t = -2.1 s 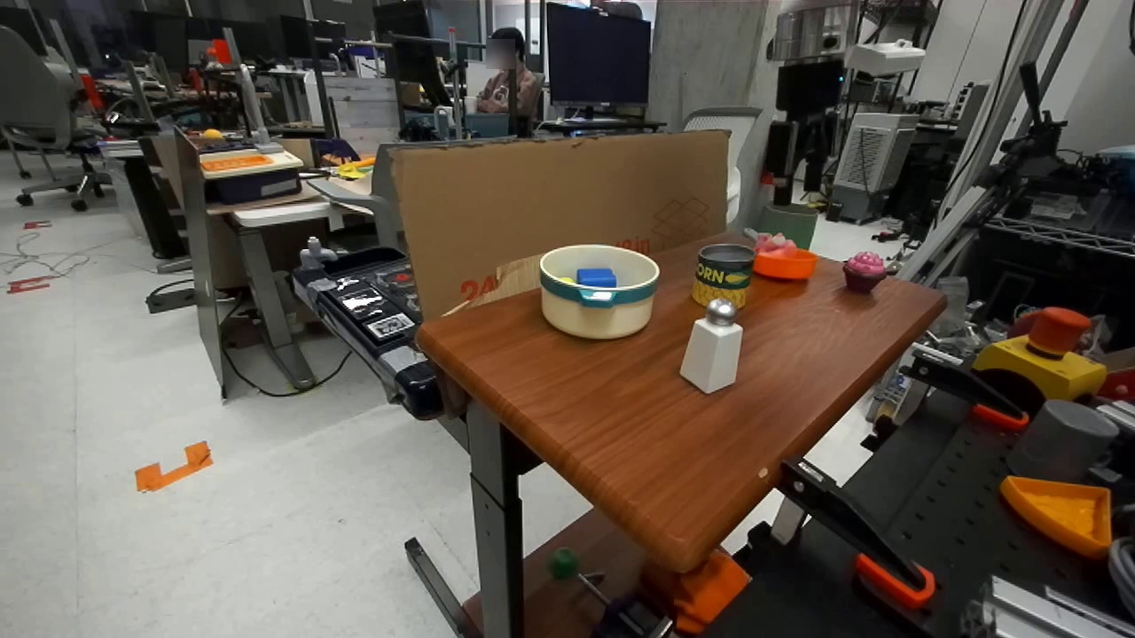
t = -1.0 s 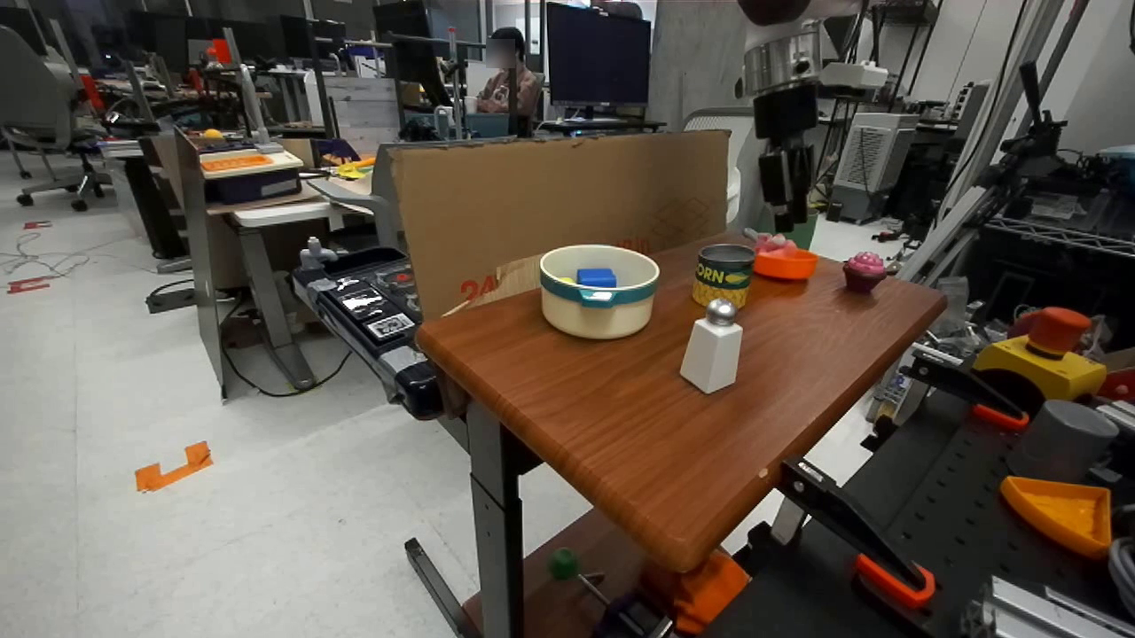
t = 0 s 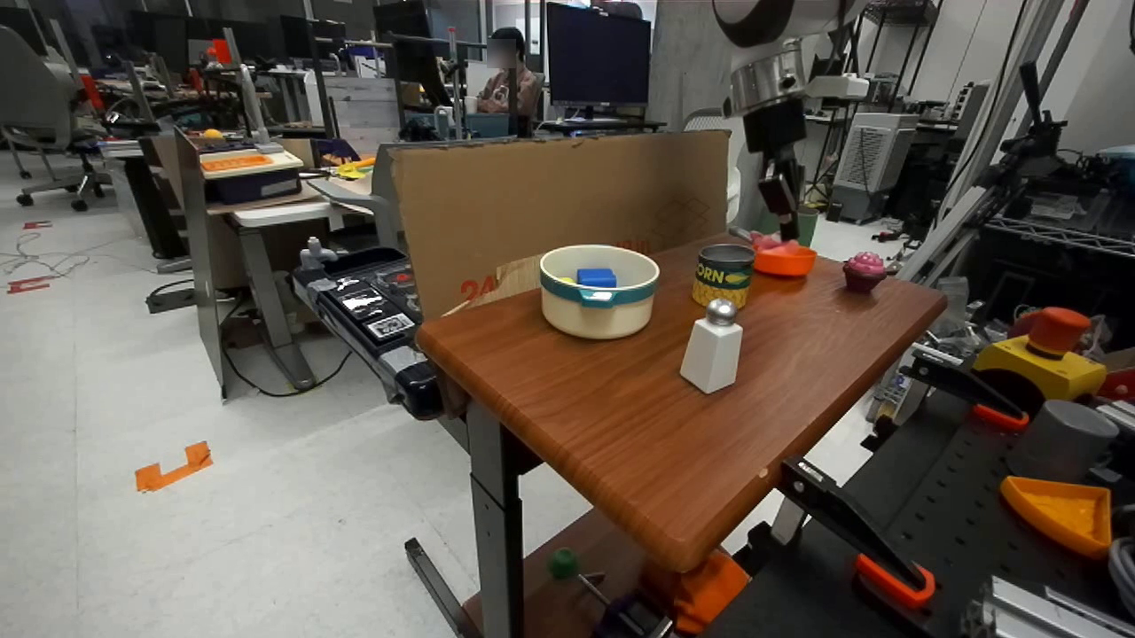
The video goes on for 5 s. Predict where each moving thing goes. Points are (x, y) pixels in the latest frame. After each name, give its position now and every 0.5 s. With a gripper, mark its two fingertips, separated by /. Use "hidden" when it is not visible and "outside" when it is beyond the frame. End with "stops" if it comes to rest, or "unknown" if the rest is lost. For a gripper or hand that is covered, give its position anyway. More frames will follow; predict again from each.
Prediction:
gripper: (792, 239)/(792, 239) (788, 232)/(788, 232) (781, 222)/(778, 225) (785, 215)/(775, 228) (791, 209)/(779, 228) (799, 215)/(787, 234) (811, 219)/(800, 235) (819, 232)/(814, 239) (820, 223)/(809, 238) (819, 218)/(806, 236) (812, 218)/(799, 236)

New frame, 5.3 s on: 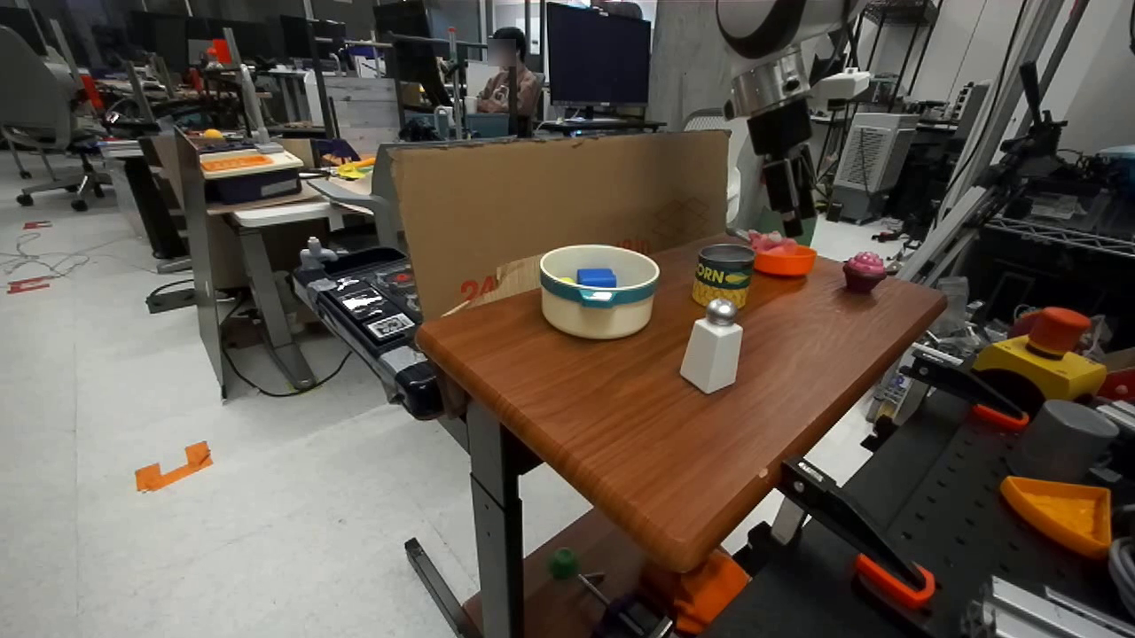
gripper: (809, 217)/(797, 235) (800, 214)/(791, 232) (794, 212)/(787, 229) (792, 212)/(784, 230) (786, 214)/(778, 233) (774, 217)/(767, 236) (766, 219)/(761, 239) (765, 217)/(760, 238) (766, 218)/(760, 239) (775, 211)/(768, 235) (785, 214)/(778, 238)

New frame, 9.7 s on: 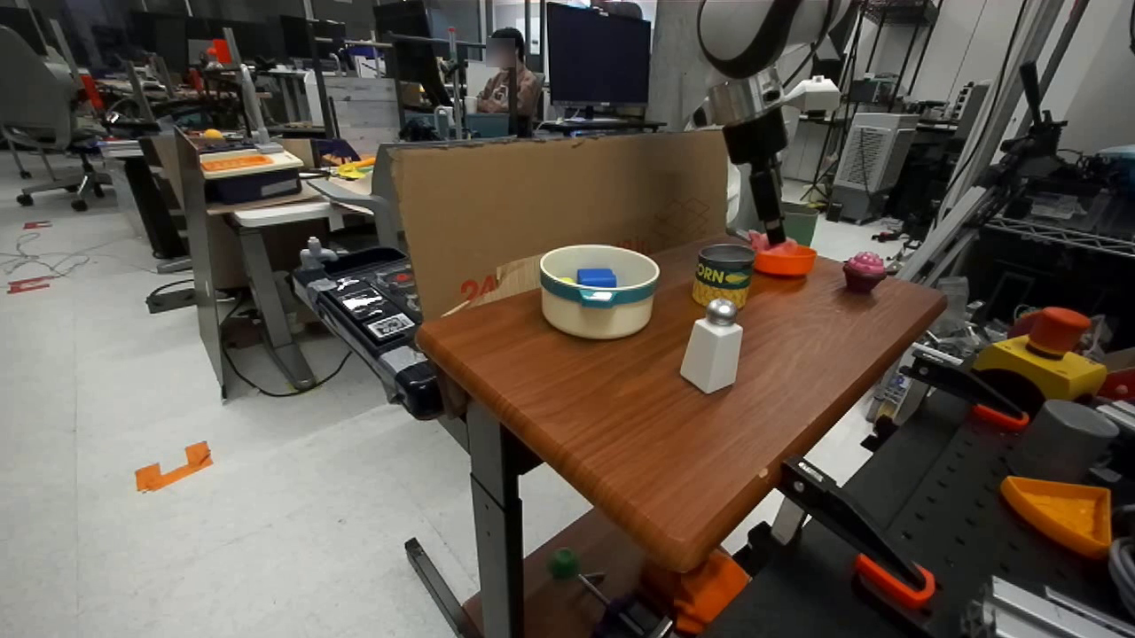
gripper: (778, 221)/(779, 242) (776, 223)/(778, 244) (775, 223)/(778, 244) (779, 222)/(781, 243) (783, 221)/(784, 241) (784, 223)/(786, 244) (786, 235)/(788, 252) (788, 246)/(789, 251) (788, 248)/(789, 249) (786, 239)/(787, 241) (781, 236)/(782, 238)

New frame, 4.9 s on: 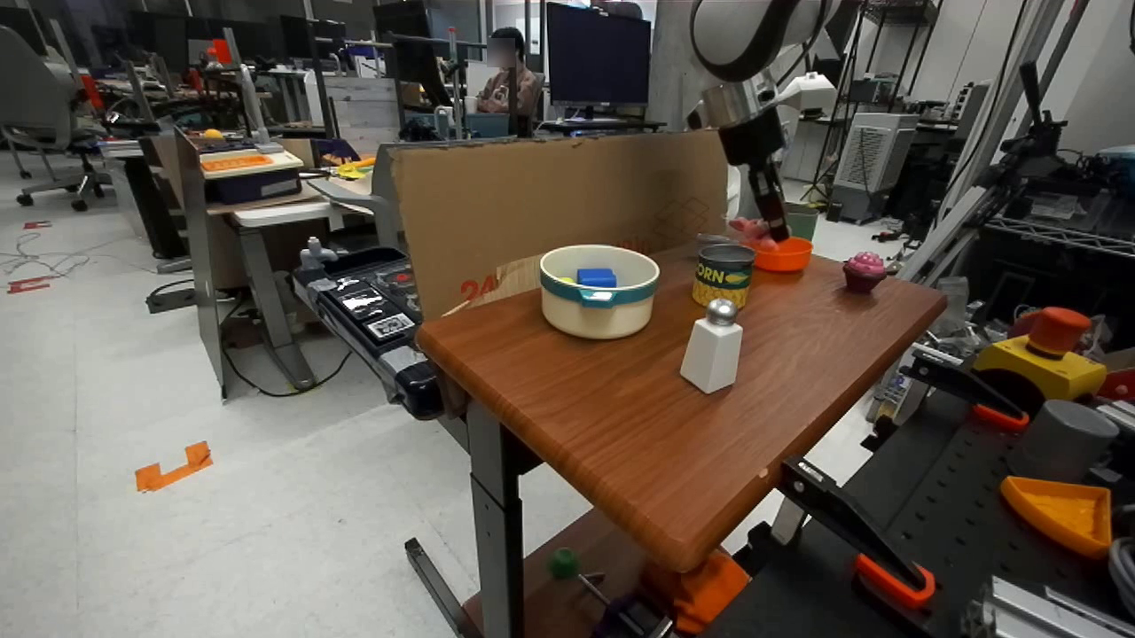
pink plush toy: (757, 230) (758, 227) (759, 224) (763, 217) (767, 209) (772, 202) (775, 209) (778, 213) (775, 209) (753, 194) (738, 184)
gripper: (782, 236)/(782, 238) (780, 235)/(781, 237) (783, 229)/(783, 230) (784, 226)/(784, 228) (793, 207)/(793, 210) (798, 193)/(799, 196) (788, 203)/(788, 205) (807, 215)/(806, 217) (798, 214)/(795, 215) (774, 197)/(771, 199) (759, 185)/(757, 187)

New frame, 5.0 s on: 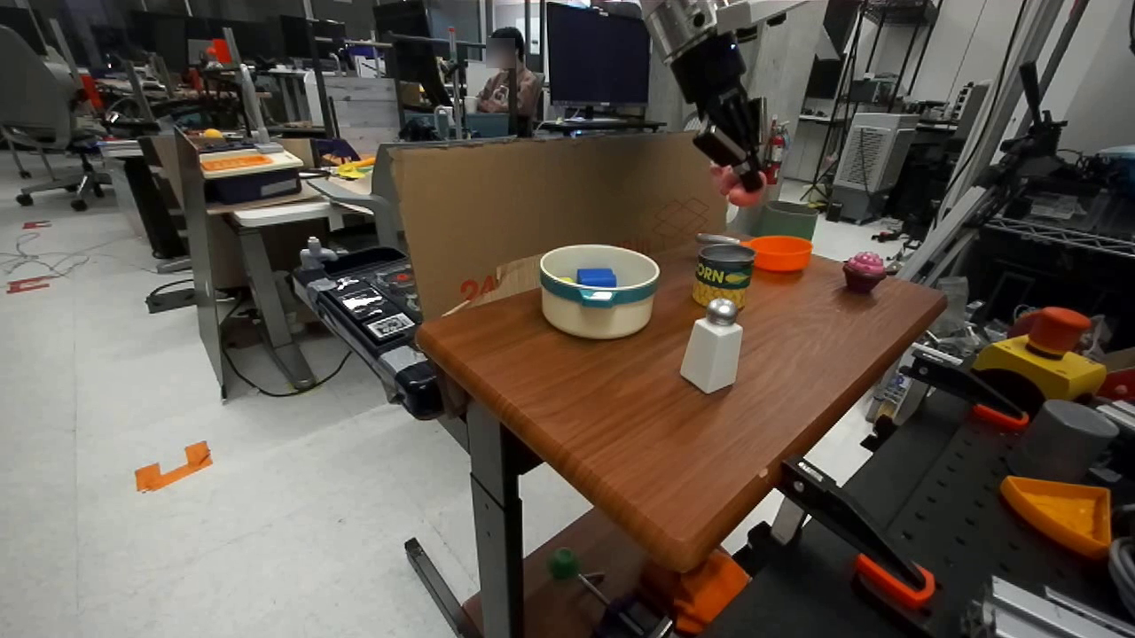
pink plush toy: (738, 184) (723, 174) (720, 174) (723, 175) (711, 181) (705, 184) (714, 196) (738, 209) (748, 215) (750, 240) (750, 259)
gripper: (759, 185)/(757, 187) (746, 174)/(744, 176) (743, 175)/(740, 178) (745, 181)/(743, 182) (735, 180)/(733, 182) (724, 186)/(722, 187) (732, 195)/(729, 198) (756, 208)/(754, 211) (768, 211)/(766, 214) (782, 205)/(769, 224) (788, 177)/(762, 217)

